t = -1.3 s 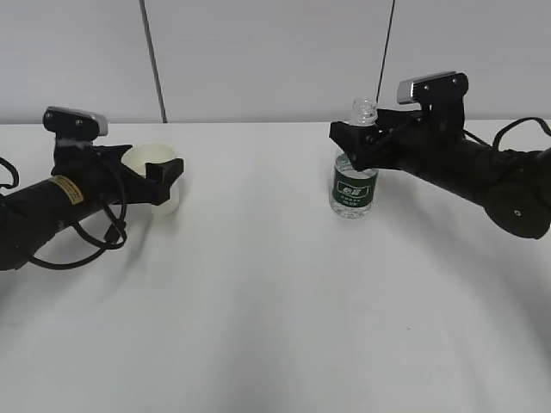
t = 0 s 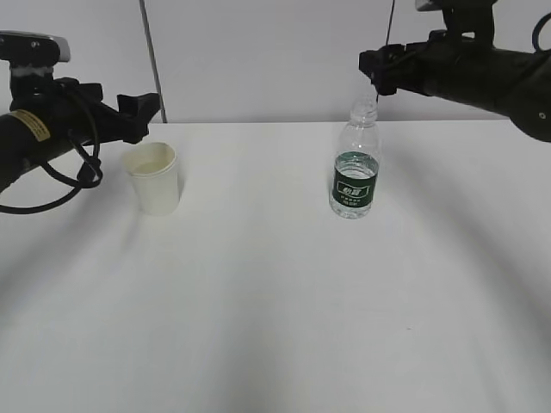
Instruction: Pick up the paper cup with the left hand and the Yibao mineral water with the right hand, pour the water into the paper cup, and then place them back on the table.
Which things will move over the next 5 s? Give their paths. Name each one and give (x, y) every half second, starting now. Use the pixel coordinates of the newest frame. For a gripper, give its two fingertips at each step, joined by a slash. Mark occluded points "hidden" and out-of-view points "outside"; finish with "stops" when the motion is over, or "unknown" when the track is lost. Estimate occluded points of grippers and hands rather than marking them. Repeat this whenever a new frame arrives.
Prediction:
robot's left gripper: (113, 94)/(151, 101) (84, 70)/(126, 73) (72, 34)/(111, 35) (44, 45)/(86, 45) (23, 73)/(63, 72) outside/(35, 140) outside/(32, 153) outside outside outside outside
robot's right gripper: (367, 63)/(406, 56) (399, 32)/(442, 27) outside (445, 9)/(493, 5) (501, 59)/outside (479, 73)/(536, 73) (502, 91)/outside outside outside outside outside

